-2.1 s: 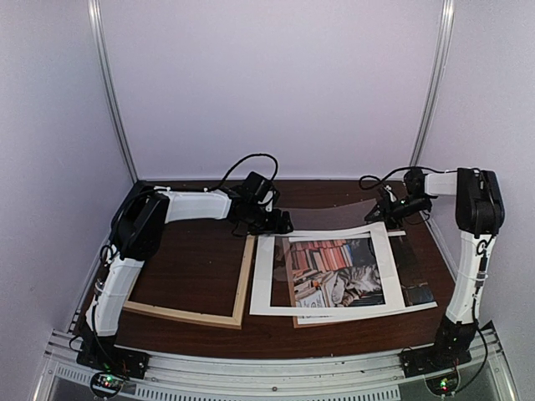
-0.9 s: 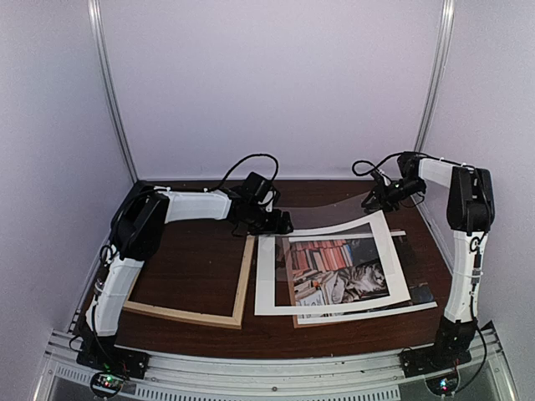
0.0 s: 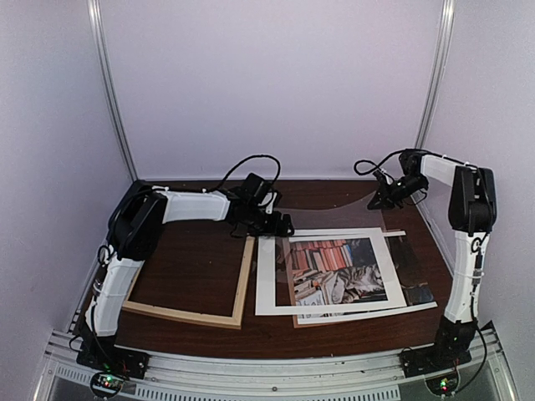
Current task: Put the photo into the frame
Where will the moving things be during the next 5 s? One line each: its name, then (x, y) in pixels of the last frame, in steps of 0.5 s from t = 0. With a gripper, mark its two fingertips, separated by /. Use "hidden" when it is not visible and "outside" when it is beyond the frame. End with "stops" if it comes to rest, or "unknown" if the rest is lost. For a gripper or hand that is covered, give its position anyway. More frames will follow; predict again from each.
clear plastic sheet: (334, 241) (338, 222) (337, 215) (334, 223) (333, 229) (325, 220) (305, 209) (272, 194) (275, 186) (278, 181) (284, 186)
robot's left gripper: (271, 233)/(293, 233) (271, 199)/(292, 208) (276, 168)/(287, 191) (288, 168)/(291, 194) (302, 193)/(299, 208) (299, 205)/(299, 206) (285, 191)/(285, 191) (263, 173)/(263, 173) (264, 168)/(264, 168) (266, 155)/(266, 154) (256, 157)/(256, 157)
robot's right gripper: (369, 207)/(369, 208) (379, 170)/(380, 170) (373, 165)/(373, 165) (363, 181)/(363, 181) (368, 182)/(368, 182) (368, 180)/(368, 180) (374, 158)/(394, 153) (363, 182)/(383, 189) (333, 193)/(349, 206) (327, 192)/(339, 205) (328, 182)/(330, 191)

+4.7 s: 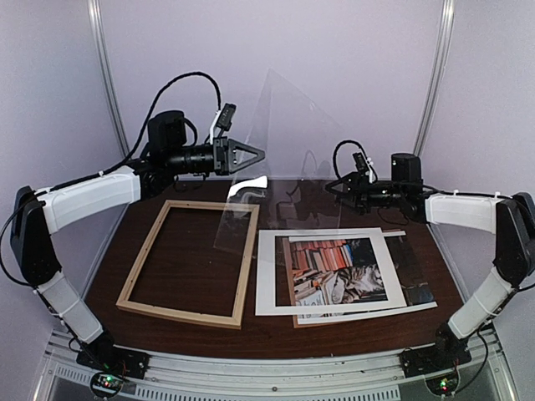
clear plastic sheet: (280, 179) (286, 190) (286, 193) (286, 195) (292, 197) (314, 221) (322, 206) (322, 205) (318, 202) (309, 199) (284, 199)
white mat border: (325, 270) (325, 270) (325, 270) (325, 270) (325, 270) (325, 270) (325, 270) (325, 270) (335, 270) (342, 268) (344, 267)
wooden picture frame: (197, 256) (197, 256) (197, 256) (197, 256) (197, 256) (197, 256) (197, 256) (200, 258) (217, 262) (238, 265) (244, 266)
cat and books photo: (357, 274) (357, 274) (357, 274) (357, 274) (357, 274) (357, 274) (357, 274) (357, 274) (360, 274) (367, 275) (369, 276)
brown backing board: (349, 274) (349, 274) (349, 274) (349, 274) (349, 274) (349, 274) (349, 274) (349, 274) (353, 274) (360, 275) (362, 275)
robot's left gripper: (263, 155)/(263, 155) (251, 162)/(252, 162) (247, 173)/(247, 173) (244, 185)/(244, 185) (227, 202)/(240, 196) (156, 210)/(179, 206) (137, 234)/(160, 232) (150, 246)/(170, 242) (169, 253)/(191, 249) (186, 253)/(208, 249) (159, 230)/(182, 223)
robot's right gripper: (326, 187)/(333, 199) (329, 182)/(331, 189) (331, 190)/(332, 192) (332, 195)/(332, 195) (334, 188)/(334, 188) (341, 189)/(341, 189) (345, 181)/(345, 181) (345, 177)/(345, 177) (344, 175)/(344, 175) (335, 171)/(336, 171) (292, 177)/(292, 177)

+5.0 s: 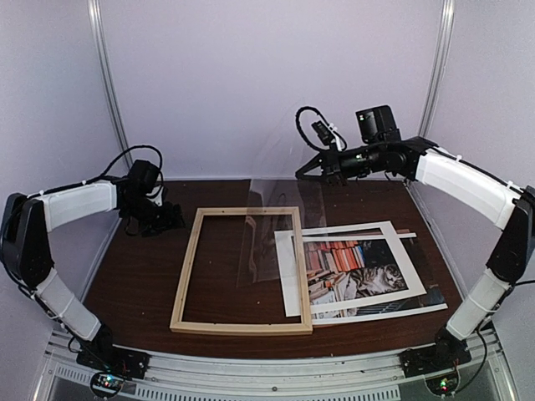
clear plastic sheet: (284, 199) (223, 209) (233, 248) (240, 259) stops
robot's left gripper: (162, 232)/(185, 226) (123, 219)/(147, 210) (123, 219)/(148, 211) (138, 228)/(164, 219) (158, 237)/(184, 231) (164, 238)/(190, 233) stops
robot's right gripper: (296, 176)/(296, 176) (237, 182)/(237, 182) (261, 238)/(261, 238) (274, 248)/(274, 248) (275, 249)/(276, 249) (277, 250)/(277, 250) stops

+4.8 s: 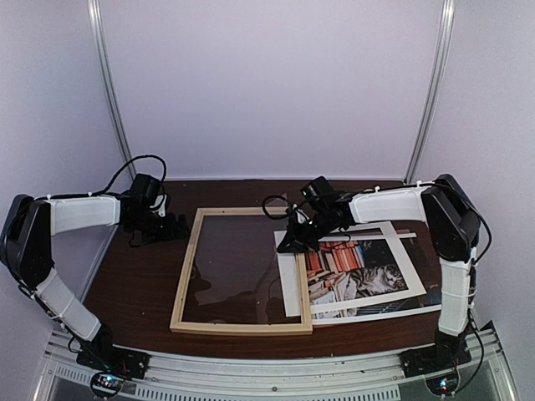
robot's left gripper: (164, 238)/(190, 234) (164, 238)/(190, 234) (164, 238)/(190, 234) (171, 240)/(197, 236) (202, 240)/(228, 237) (228, 252)/(252, 249) (229, 255)/(254, 251) (229, 256)/(253, 252) stops
robot's right gripper: (279, 250)/(279, 250) (280, 252)/(280, 252) (279, 252)/(280, 253) (276, 251)/(282, 254) (274, 250)/(282, 254) (274, 251)/(282, 255) (274, 252)/(283, 256) (274, 252)/(283, 257) (278, 255)/(288, 259) (283, 253)/(294, 256) (293, 251)/(305, 253)

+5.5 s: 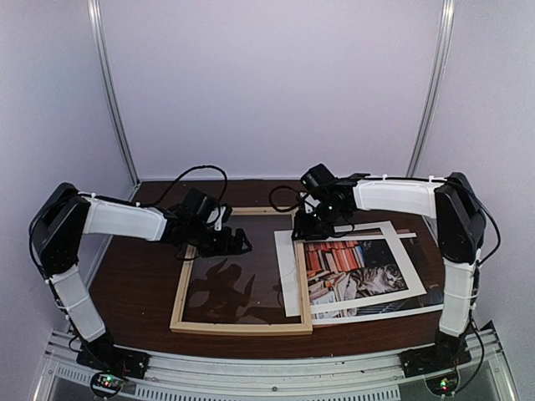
clear plastic sheet: (244, 266) (244, 266) (244, 266) (238, 267) (232, 269) (228, 270) (227, 270) (227, 270) (227, 270) (225, 270) (221, 273)
wooden picture frame: (244, 266) (244, 266) (244, 266) (238, 267) (232, 269) (228, 270) (227, 270) (227, 270) (227, 270) (225, 270) (221, 273)
robot's left gripper: (226, 251)/(251, 249) (216, 239)/(243, 238) (201, 235)/(230, 238) (184, 236)/(214, 237) (171, 233)/(201, 233) (172, 233)/(202, 233) (180, 235)/(208, 235) (205, 237)/(231, 240) (206, 240)/(232, 242) stops
robot's right gripper: (293, 239)/(305, 239) (296, 247)/(307, 247) (295, 252)/(306, 251) (294, 254)/(304, 253) (285, 257)/(297, 257) (277, 257)/(291, 256) (349, 227)/(365, 230) (391, 227)/(406, 232) (389, 222)/(402, 228) (382, 221)/(392, 228) (381, 225)/(388, 231)

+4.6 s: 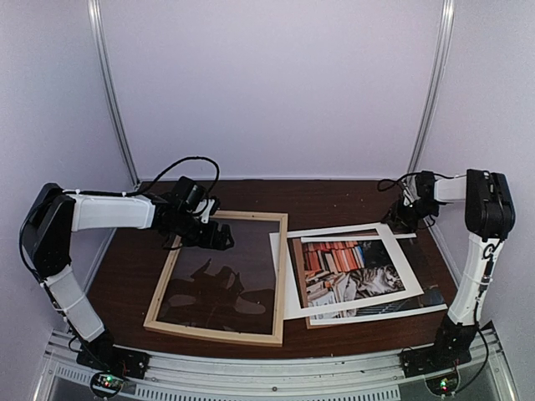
clear plastic sheet: (224, 271) (220, 274) (217, 276) (215, 277) (215, 277) (215, 277) (219, 275) (224, 272) stops
white mat border: (339, 269) (334, 274) (331, 277) (328, 279) (326, 280) (328, 275) (340, 264) (354, 250) (357, 227) (353, 224) (347, 222)
wooden picture frame: (224, 271) (220, 274) (217, 276) (215, 277) (215, 277) (215, 277) (219, 275) (224, 272) stops
robot's left gripper: (207, 242)/(233, 244) (207, 242)/(233, 244) (208, 244)/(235, 246) (210, 246)/(236, 249) (214, 241)/(240, 243) (214, 240)/(241, 242) (217, 232)/(243, 234) (217, 231)/(244, 234) (234, 220)/(257, 226) (247, 210)/(265, 220) (272, 162)/(278, 183)
robot's right gripper: (382, 221)/(391, 228) (381, 226)/(388, 233) (381, 231)/(385, 236) (380, 235)/(383, 238) (379, 241)/(382, 244) (380, 235)/(380, 235) (400, 203)/(400, 203) (403, 183)/(403, 183) (390, 155)/(390, 155) (379, 148)/(379, 148) (362, 143)/(362, 143)

